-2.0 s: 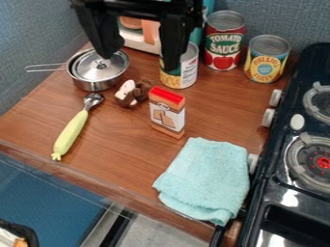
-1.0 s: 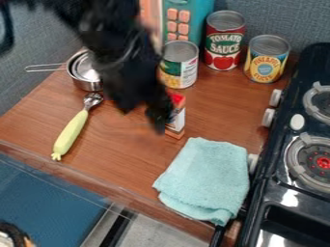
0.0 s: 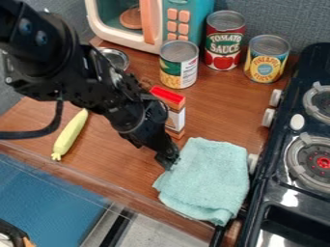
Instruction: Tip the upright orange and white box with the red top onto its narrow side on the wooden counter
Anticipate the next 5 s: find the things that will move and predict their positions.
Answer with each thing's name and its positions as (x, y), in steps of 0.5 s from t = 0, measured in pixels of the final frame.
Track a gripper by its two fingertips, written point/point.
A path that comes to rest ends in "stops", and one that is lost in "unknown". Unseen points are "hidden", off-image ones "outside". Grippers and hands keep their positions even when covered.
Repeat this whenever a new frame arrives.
black robot gripper: (163, 147)/(171, 167) (180, 144)/(178, 165) (182, 135)/(172, 152) (184, 124)/(168, 139) (189, 111)/(171, 125) (192, 118)/(180, 125) (191, 122)/(184, 130) (193, 128)/(186, 136) (188, 125)/(179, 133) (182, 112)/(169, 120) (176, 104)/(161, 111)

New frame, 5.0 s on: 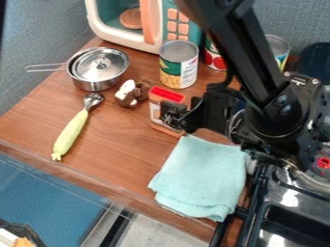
orange and white box with red top: (167, 112) (166, 112) (166, 111) (178, 86) (186, 56) (191, 58) (196, 73) (201, 88) (193, 92) (189, 105) (187, 108)
black robot gripper: (176, 104)/(161, 111) (172, 105)/(155, 114) (171, 106)/(156, 114) (179, 80)/(165, 87) (193, 51)/(176, 57) (203, 53)/(184, 61) (207, 66)/(189, 76) (211, 79)/(194, 91) (203, 87)/(187, 97) (198, 99)/(184, 109) (197, 103)/(178, 118)

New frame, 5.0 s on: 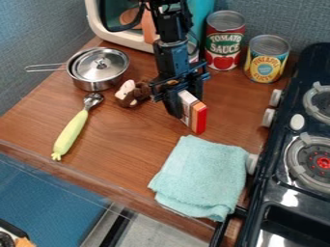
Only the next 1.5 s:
black robot gripper: (197, 103)/(178, 118) (207, 99)/(176, 112) (226, 71)/(188, 85) (243, 60)/(196, 61)

